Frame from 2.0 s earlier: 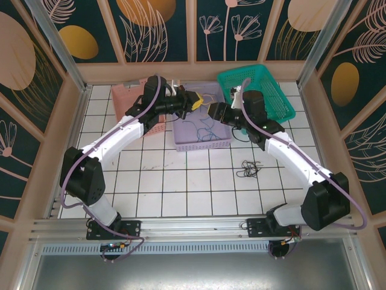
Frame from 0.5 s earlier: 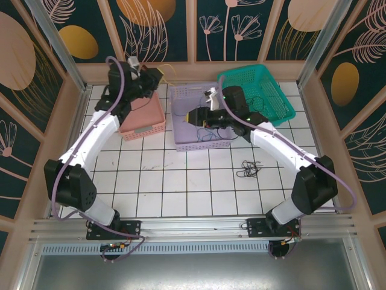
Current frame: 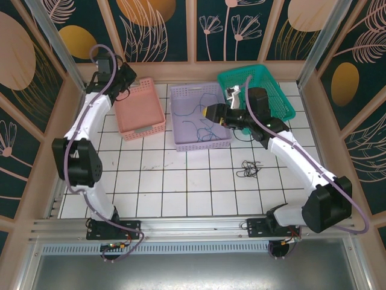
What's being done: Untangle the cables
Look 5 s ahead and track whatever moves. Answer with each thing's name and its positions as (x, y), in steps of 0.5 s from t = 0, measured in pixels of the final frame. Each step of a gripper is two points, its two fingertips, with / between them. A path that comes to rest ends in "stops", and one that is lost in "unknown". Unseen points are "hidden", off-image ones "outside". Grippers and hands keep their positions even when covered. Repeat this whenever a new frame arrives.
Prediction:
yellow cable: (134, 91) (139, 109) stops
black cable: (249, 169) (249, 169) (249, 169) (249, 169) (241, 167) (236, 156) (236, 141) (240, 140) (247, 148) (254, 156) (257, 152)
black cable: (248, 170) (248, 170) (248, 170) (248, 170) (239, 170) (232, 163) (231, 151) (233, 151) (239, 159) (245, 167) (238, 178)
robot's left gripper: (131, 73)/(131, 73) (135, 97)/(143, 91) (151, 99)/(159, 93) (200, 135)/(206, 135) (221, 157)/(229, 160) (212, 168)/(219, 171) (212, 165)/(219, 168) (217, 162)/(227, 165) (219, 163)/(230, 165) (235, 169)/(246, 175) (235, 176)/(235, 176)
robot's right gripper: (203, 113)/(210, 116) (224, 116)/(231, 121) (259, 139)/(264, 149) (257, 158)/(259, 166) (251, 158)/(251, 158) (236, 150)/(236, 150) (244, 117)/(244, 118) (250, 120)/(250, 120) (264, 147)/(264, 147) (268, 150)/(268, 150) (270, 147)/(270, 147)

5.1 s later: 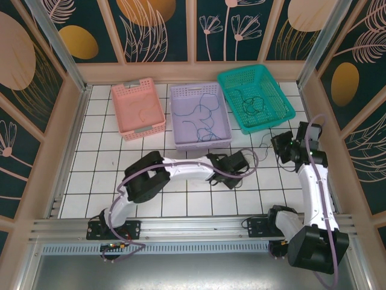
black cable: (257, 151) (261, 132) (281, 110) (260, 101) (235, 113) (223, 116) (214, 121) (207, 123) (210, 120) (217, 120) (225, 112)
black cable: (236, 180) (203, 187) (188, 180) (184, 169) stops
robot's left gripper: (232, 177)/(232, 177) (204, 185)/(204, 185) (188, 180)/(188, 180) (186, 130)/(201, 130) (205, 95)/(210, 87) (212, 114)/(212, 100) (212, 119)/(209, 102) (209, 114)/(208, 108) (192, 77)/(192, 77) (211, 34)/(211, 34) (211, 37)/(209, 24)
robot's right gripper: (273, 142)/(273, 142) (289, 108)/(289, 108) (294, 89)/(294, 89) (279, 80)/(279, 80) (245, 92)/(245, 92) (235, 99)/(235, 99) (220, 109)/(220, 109) (218, 111)/(218, 111) (220, 117)/(220, 117) (223, 119)/(223, 119) (234, 86)/(234, 86)

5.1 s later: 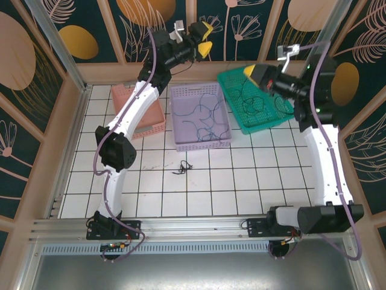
black cable: (226, 110) (249, 89) (249, 97) (249, 105) stops
black cable: (183, 168) (183, 168) (183, 168) (183, 168) (183, 168) (183, 168) (183, 168) (183, 168) (188, 168) (200, 145) (202, 136)
robot's left gripper: (209, 42)/(209, 27) (191, 84)/(199, 71) (189, 108)/(198, 97) (164, 152)/(171, 145) (167, 173)/(177, 168) (168, 168)/(175, 161) (163, 165)/(170, 158) (162, 165)/(169, 160) (164, 160)/(172, 154) (180, 135)/(188, 131) (192, 136)/(200, 135)
robot's right gripper: (245, 71)/(245, 71) (269, 49)/(269, 49) (257, 86)/(259, 88) (251, 90)/(258, 96) (225, 145)/(231, 150) (204, 167)/(207, 175) (190, 164)/(191, 171) (190, 166)/(190, 170) (193, 160)/(193, 161) (207, 137)/(207, 137) (213, 138)/(213, 138)

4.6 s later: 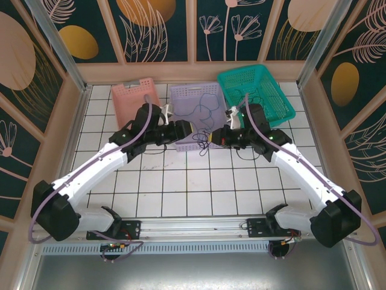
black cable: (203, 140) (202, 135) (202, 129) (206, 126) (216, 125) (226, 124) (227, 127) (225, 128) stops
robot's left gripper: (184, 132)/(192, 129) (192, 136)/(201, 135) (199, 134)/(199, 134) (177, 110)/(177, 110) (194, 121)/(194, 121) (221, 133)/(221, 133) (226, 138)/(226, 138) (220, 120)/(220, 120) (219, 123)/(219, 123) stops
robot's right gripper: (210, 139)/(210, 139) (213, 138)/(213, 138) (214, 137)/(214, 137) (234, 133)/(234, 133) (250, 107)/(250, 107) (246, 67)/(246, 67) (253, 55)/(257, 61) (251, 98)/(254, 100) (225, 115)/(230, 119) (223, 122)/(227, 125) (223, 125)/(224, 126)

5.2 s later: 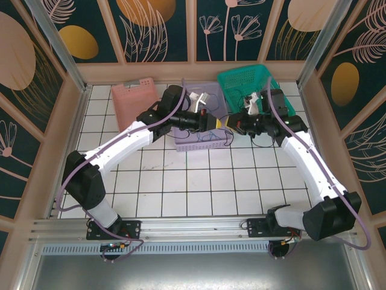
black cable: (227, 130) (225, 122) (220, 96) (221, 95) (208, 98) (209, 102) (213, 112) (235, 111) (260, 92) (256, 100) (253, 106)
robot's left gripper: (220, 125)/(220, 125) (219, 117)/(219, 117) (219, 82)/(219, 82) (222, 86)/(222, 86) (217, 84)/(217, 84) (217, 87)/(217, 87) (225, 96)/(225, 96) (201, 98)/(212, 91) (182, 105)/(192, 98) (180, 108)/(188, 101) (180, 111)/(190, 104)
robot's right gripper: (225, 124)/(226, 124) (227, 117)/(227, 117) (190, 141)/(190, 141) (177, 157)/(177, 157) (207, 119)/(216, 117) (230, 89)/(233, 103) (224, 79)/(225, 86) (240, 72)/(240, 73) (258, 48)/(258, 48) (254, 74)/(255, 74) (247, 79)/(256, 83)

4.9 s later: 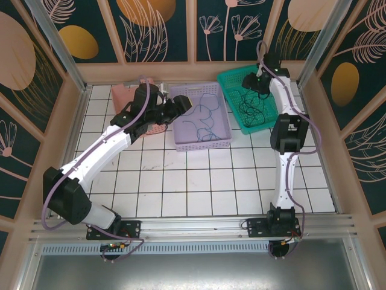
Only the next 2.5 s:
robot's left gripper: (181, 111)/(190, 104) (155, 105)/(173, 94) (97, 145)/(119, 134) (99, 144)/(120, 137) (98, 139)/(120, 132) (97, 137)/(119, 130)
robot's right gripper: (245, 85)/(254, 89) (262, 60)/(284, 70) (273, 131)/(294, 142) (267, 135)/(287, 141) (264, 130)/(285, 135) (263, 129)/(284, 134)

